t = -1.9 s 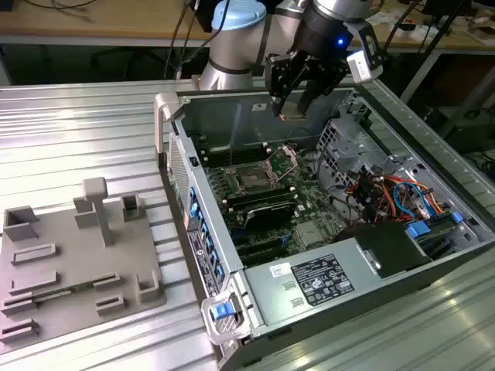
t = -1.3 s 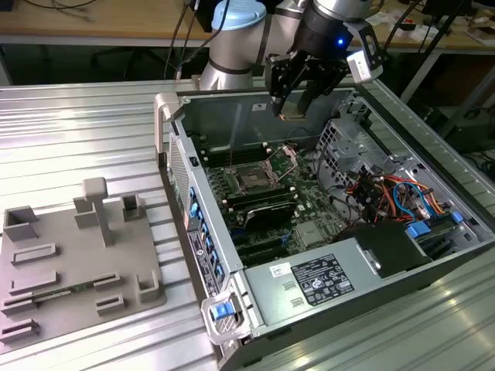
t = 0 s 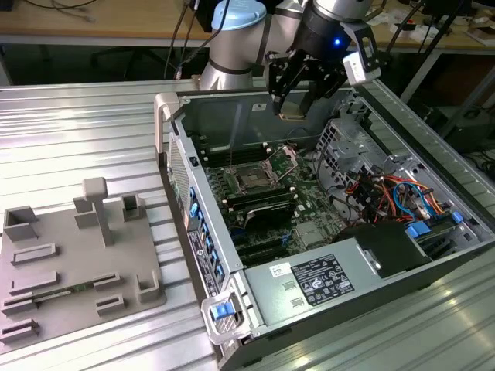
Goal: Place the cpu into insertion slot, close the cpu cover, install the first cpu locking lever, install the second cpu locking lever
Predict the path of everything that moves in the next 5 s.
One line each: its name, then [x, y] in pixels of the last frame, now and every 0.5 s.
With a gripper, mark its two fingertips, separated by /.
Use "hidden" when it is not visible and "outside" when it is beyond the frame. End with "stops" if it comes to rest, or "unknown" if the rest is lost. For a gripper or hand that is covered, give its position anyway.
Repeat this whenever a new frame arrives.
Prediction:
square silver CPU: [292, 112] [292, 113] [291, 113] [291, 113] [290, 113] [289, 114] [287, 114] [283, 114] stops

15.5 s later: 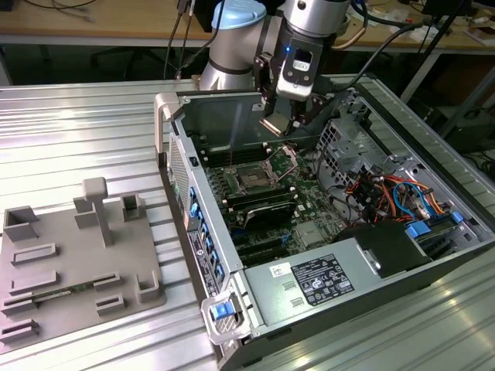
gripper: [290, 130]/[270, 116] [289, 132]/[271, 117] [289, 134]/[272, 118] [286, 135]/[270, 120] [286, 136]/[269, 120] [285, 137]/[270, 120] stops

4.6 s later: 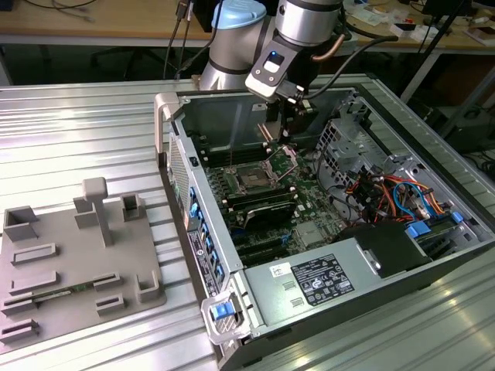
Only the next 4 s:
square silver CPU: [271, 131] [271, 131] [271, 131] [269, 136] [267, 141] [263, 146] [262, 149] [260, 153] [259, 157]
gripper: [284, 139]/[272, 122] [284, 139]/[272, 122] [284, 139]/[272, 122] [282, 143]/[271, 126] [280, 148]/[269, 131] [275, 154]/[265, 137] [273, 158]/[263, 141] [272, 161]/[262, 144] [270, 165]/[261, 148]

